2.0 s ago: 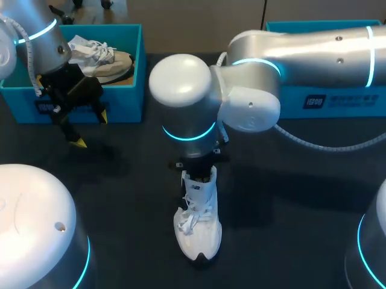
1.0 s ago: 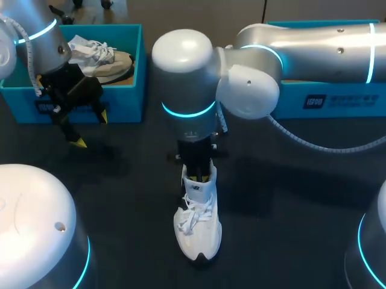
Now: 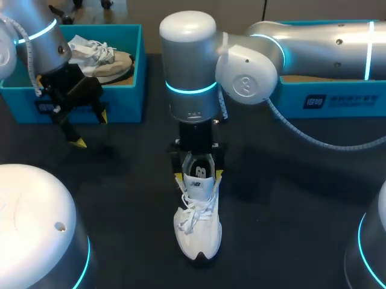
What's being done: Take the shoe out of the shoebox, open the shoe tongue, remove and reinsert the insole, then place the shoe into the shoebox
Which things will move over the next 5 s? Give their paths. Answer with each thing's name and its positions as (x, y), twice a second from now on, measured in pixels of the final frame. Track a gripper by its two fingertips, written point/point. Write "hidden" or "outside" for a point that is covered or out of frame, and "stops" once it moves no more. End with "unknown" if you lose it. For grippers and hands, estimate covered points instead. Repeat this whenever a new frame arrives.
robot's right gripper: (185, 179)/(214, 177) (182, 183)/(215, 181) (181, 188)/(215, 187) (180, 190)/(215, 189) (180, 192)/(217, 191) (174, 208)/(213, 207) (185, 209)/(201, 207) (194, 194)/(203, 194) (197, 190)/(206, 190) (192, 182)/(203, 181) (192, 180)/(202, 179)

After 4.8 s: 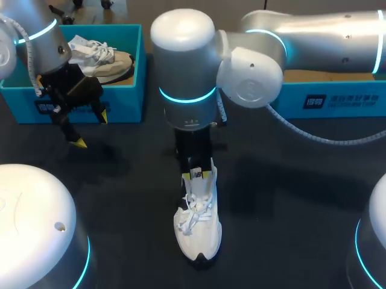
white sneaker with black toe tip: (198, 206) (198, 206) (198, 206) (198, 206) (198, 206) (198, 206) (198, 206) (198, 206) (198, 206) (203, 203) (210, 197)
robot's right gripper: (190, 178)/(201, 177) (192, 175)/(203, 173) (183, 167)/(205, 152) (188, 170)/(205, 144) (190, 157)/(196, 128) (192, 157)/(195, 129) (197, 160)/(199, 133) (200, 160)/(201, 137) (201, 159)/(202, 147) (202, 162)/(203, 148) (202, 154)/(202, 151)

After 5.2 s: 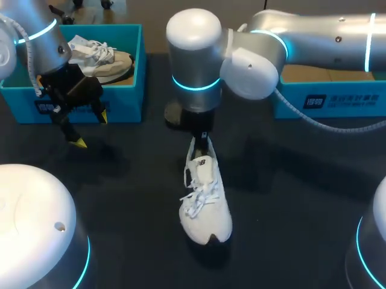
white sneaker with black toe tip: (206, 193) (215, 164) (224, 156) (238, 141) (273, 102) (297, 73) (299, 67) (315, 53) (330, 38) (336, 30) (328, 33)
robot's right gripper: (203, 149)/(204, 146) (212, 117)/(213, 114) (214, 112)/(215, 109) (227, 90)/(228, 87) (260, 52)/(260, 49) (278, 31)/(278, 28) (290, 20)/(290, 17) outside outside outside (351, 4)/(353, 2)

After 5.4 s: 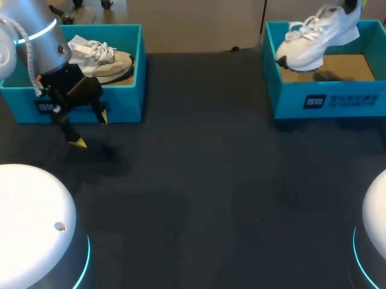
white sneaker with black toe tip: (321, 35) (317, 23) (323, 14) (327, 29) (327, 33) (338, 36) (340, 41) (336, 51) (333, 57) stops
robot's right gripper: (355, 12)/(357, 10) (359, 12)/(362, 11) (371, 16)/(374, 16) (376, 30)/(380, 30) (376, 33)/(380, 33) outside outside (383, 55)/(385, 55) (379, 60)/(382, 60) (377, 62)/(380, 62) (376, 62)/(379, 62)

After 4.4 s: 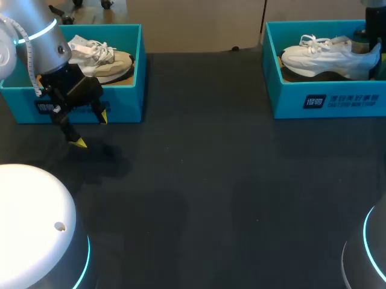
white sneaker with black toe tip: (331, 58) (331, 59) (331, 59) (331, 65) (333, 71) (334, 75) (335, 75) (335, 79) (334, 82) stops
robot's right gripper: (377, 61)/(380, 61) (376, 62)/(379, 62) (376, 61)/(379, 61) (376, 66)/(379, 66) (378, 70)/(382, 69) (380, 74)/(383, 74) (381, 76)/(385, 76) (379, 79)/(382, 79) (380, 84)/(383, 83) (378, 87)/(381, 86) (376, 89)/(379, 89)

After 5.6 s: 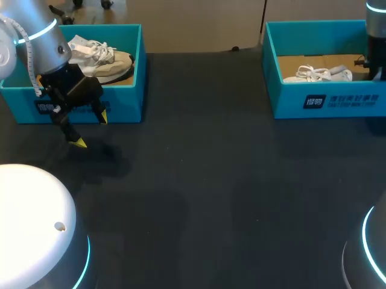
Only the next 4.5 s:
robot's left gripper: (102, 124)/(85, 146) (102, 124)/(85, 146) (102, 124)/(85, 146) (102, 124)/(85, 146) (102, 124)/(85, 146) (102, 124)/(85, 146) (102, 124)/(85, 146) (102, 118)/(84, 141) (85, 89)/(60, 111) (60, 50)/(31, 68)
robot's right gripper: (375, 90)/(378, 89) (370, 87)/(379, 87) (363, 82)/(385, 80) (362, 71)/outside (357, 60)/outside (346, 65)/(379, 67) (333, 76)/(367, 78) stops

